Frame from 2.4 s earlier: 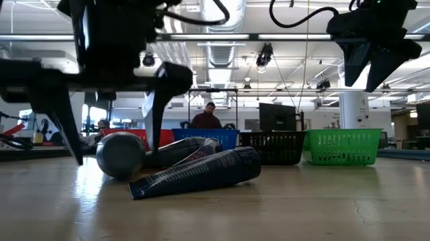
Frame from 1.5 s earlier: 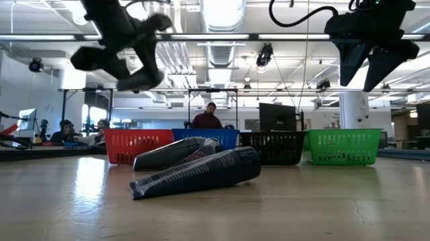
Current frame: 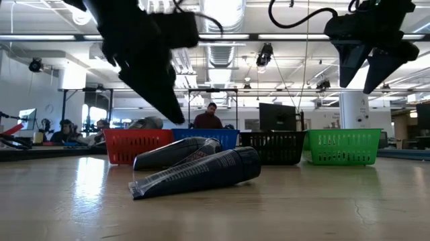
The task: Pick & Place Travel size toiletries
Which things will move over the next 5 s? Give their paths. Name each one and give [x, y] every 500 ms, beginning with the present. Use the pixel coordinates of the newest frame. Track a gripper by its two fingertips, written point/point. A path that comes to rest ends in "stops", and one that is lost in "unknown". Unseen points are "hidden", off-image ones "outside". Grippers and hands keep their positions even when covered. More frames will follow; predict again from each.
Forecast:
gray toiletry tube: [173, 153] [171, 153] [172, 129] [169, 97] [153, 110] [127, 124] [118, 130] stops
dark tube with red lettering: [198, 156] [200, 155] [202, 155] [202, 155] [202, 155] [202, 155] [202, 155] [202, 155] [203, 141] [205, 118] [207, 95]
red plastic basket: [138, 146] [138, 146] [138, 146] [138, 146] [135, 146] [127, 146] stops
robot's left gripper: [188, 112]/[188, 105] [196, 145]/[201, 150] [199, 151]/[203, 153] [157, 78]/[174, 68] [161, 120]/[181, 107] [162, 104]/[185, 86] [182, 59]/[187, 30] [206, 121]/[230, 99] [224, 157]/[258, 151] [229, 150]/[243, 150] [215, 77]/[225, 71]
robot's right gripper: [343, 88]/[365, 93] [346, 89]/[366, 93] [346, 89]/[367, 94] [345, 89]/[366, 94] [341, 88]/[364, 94] [342, 89]/[364, 93] [351, 87]/[352, 100] [374, 98]/[373, 107] [389, 97]/[389, 105] [385, 98]/[387, 105] [377, 98]/[383, 104]

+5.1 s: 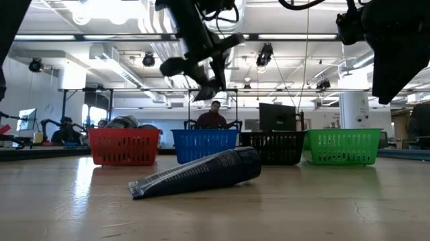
dark tube with red lettering: [208, 90] [206, 145] [206, 153] hidden hidden [206, 153] stops
navy tube with white lettering: [200, 173] [200, 173] [200, 173] [189, 172] [168, 165] [207, 90] [204, 149] stops
robot's left gripper: [214, 87]/[224, 81] [207, 108]/[222, 99] [234, 74]/[244, 48] [240, 149]/[266, 127] [233, 159]/[243, 158] [213, 85]/[222, 79] [204, 109]/[226, 92] [174, 4]/outside outside [95, 25]/outside [102, 60]/[89, 30]
robot's right gripper: [377, 98]/[383, 104] [376, 98]/[384, 105] [384, 99]/[388, 105] [403, 101]/[403, 106] [405, 99]/[408, 105] [381, 76]/[393, 88] [381, 84]/[394, 92] [323, 21]/[323, 49] outside/[309, 12] [321, 18]/[311, 43] [317, 58]/[314, 81]

